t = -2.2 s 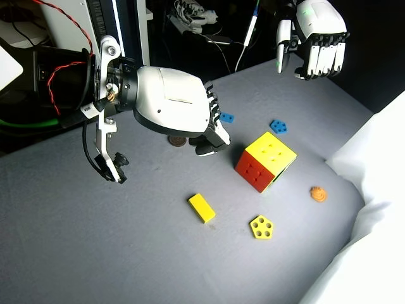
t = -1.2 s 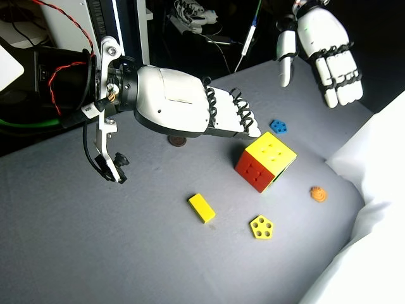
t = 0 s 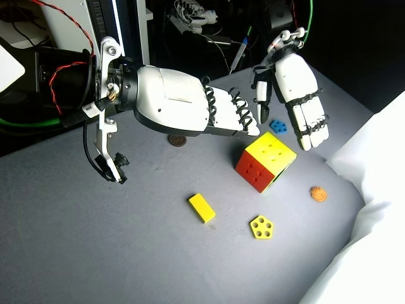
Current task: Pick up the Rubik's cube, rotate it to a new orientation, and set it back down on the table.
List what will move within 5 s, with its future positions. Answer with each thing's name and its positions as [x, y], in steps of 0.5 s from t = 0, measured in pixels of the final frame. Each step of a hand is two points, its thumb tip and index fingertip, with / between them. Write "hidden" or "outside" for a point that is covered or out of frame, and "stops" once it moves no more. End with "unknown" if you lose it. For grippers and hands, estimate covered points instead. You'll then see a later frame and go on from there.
right robot hand: [261, 122]/[306, 149] [261, 127]/[305, 154] [260, 131]/[303, 159] [259, 135]/[300, 165] [253, 139]/[293, 173] stops

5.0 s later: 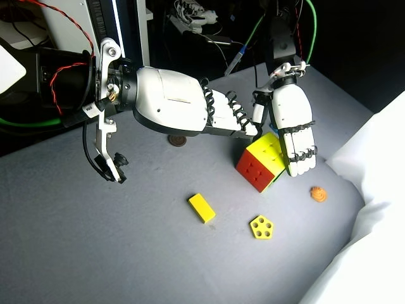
Rubik's cube: [266, 162] [266, 162] [266, 162] [266, 162] [266, 162] [265, 161] [263, 157] [269, 148] [271, 142] stops
left robot hand: [205, 113]/[241, 115] [205, 113]/[241, 115] [205, 113]/[241, 114] [204, 113]/[241, 115] [204, 113]/[240, 116] [204, 113]/[241, 116] [204, 116]/[245, 120] [205, 120]/[247, 123] [214, 117]/[256, 119] [221, 116]/[261, 117] [225, 117]/[263, 117]
right robot hand: [254, 141]/[293, 175] [255, 141]/[294, 176] [256, 141]/[294, 177] [256, 141]/[295, 178] [256, 140]/[294, 179] [256, 139]/[291, 178] [254, 135]/[286, 174] [255, 128]/[296, 165] [255, 118]/[301, 159] [256, 116]/[302, 157] [257, 115]/[303, 156]

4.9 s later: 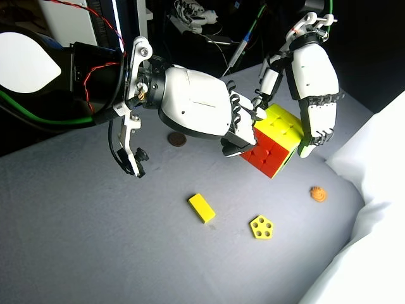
Rubik's cube: [272, 140] [274, 140] [276, 139] [278, 139] [280, 139] [282, 139] [285, 139] stops
left robot hand: [225, 117]/[264, 116] [223, 121]/[260, 121] [222, 124]/[258, 124] [219, 128]/[254, 130] [221, 130]/[255, 132] [221, 134]/[253, 136] [225, 135]/[256, 137] [229, 135]/[259, 137] [230, 135]/[260, 137] stops
right robot hand: [257, 115]/[302, 156] [257, 116]/[303, 156] [258, 118]/[306, 156] [260, 119]/[308, 155] [262, 121]/[312, 155] [264, 120]/[314, 155] [265, 121]/[317, 154] stops

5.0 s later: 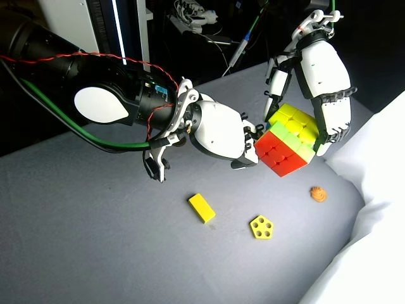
Rubik's cube: [288, 139] [284, 139] [276, 138] [267, 139] [255, 142] [248, 145] [249, 147] stops
left robot hand: [232, 135]/[263, 136] [210, 144]/[237, 152] [188, 144]/[218, 167] [195, 139]/[233, 176] [201, 132]/[242, 169] [204, 128]/[248, 165] [205, 127]/[249, 164] [205, 126]/[249, 163] [205, 125]/[249, 160] [202, 125]/[239, 159] [192, 122]/[213, 148]
right robot hand: [266, 121]/[319, 155] [264, 120]/[315, 154] [257, 119]/[306, 155] [250, 120]/[294, 156] [239, 123]/[278, 158] [233, 126]/[270, 160] [232, 128]/[274, 161] [230, 129]/[277, 163] [223, 124]/[276, 160] [232, 113]/[281, 145] [253, 103]/[273, 121]

